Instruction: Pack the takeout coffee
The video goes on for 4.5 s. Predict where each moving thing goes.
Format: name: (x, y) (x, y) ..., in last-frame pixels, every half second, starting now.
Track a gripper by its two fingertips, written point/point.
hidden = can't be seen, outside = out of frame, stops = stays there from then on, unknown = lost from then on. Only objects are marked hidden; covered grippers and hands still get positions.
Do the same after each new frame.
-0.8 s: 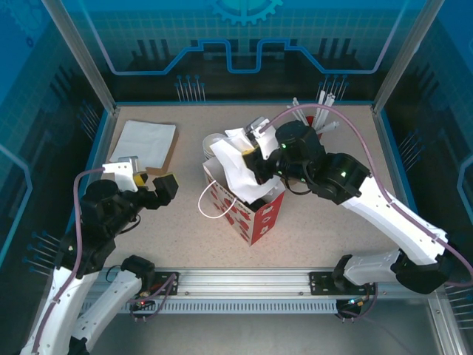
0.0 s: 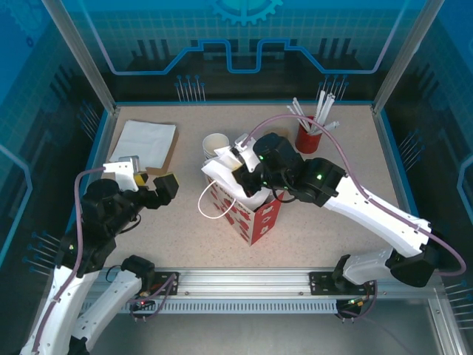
white paper napkin: (237, 176) (240, 181) (242, 187) (244, 190) (246, 193) (244, 194) stops
robot's left gripper: (148, 175)/(174, 174) (149, 174)/(175, 173) (149, 174)/(175, 173) (149, 174)/(175, 173) (149, 173)/(175, 172) (149, 170)/(175, 169) (139, 179)/(168, 175) (144, 185)/(172, 184) (147, 178)/(173, 176) (154, 171)/(179, 171)
robot's right gripper: (236, 172)/(236, 172) (239, 180)/(239, 180) (235, 191)/(235, 191) (235, 193)/(243, 187) (239, 177)/(256, 166) (283, 160)/(312, 147) (324, 178)/(357, 177) (326, 182)/(354, 186) (313, 173)/(339, 172) (308, 169)/(333, 167)

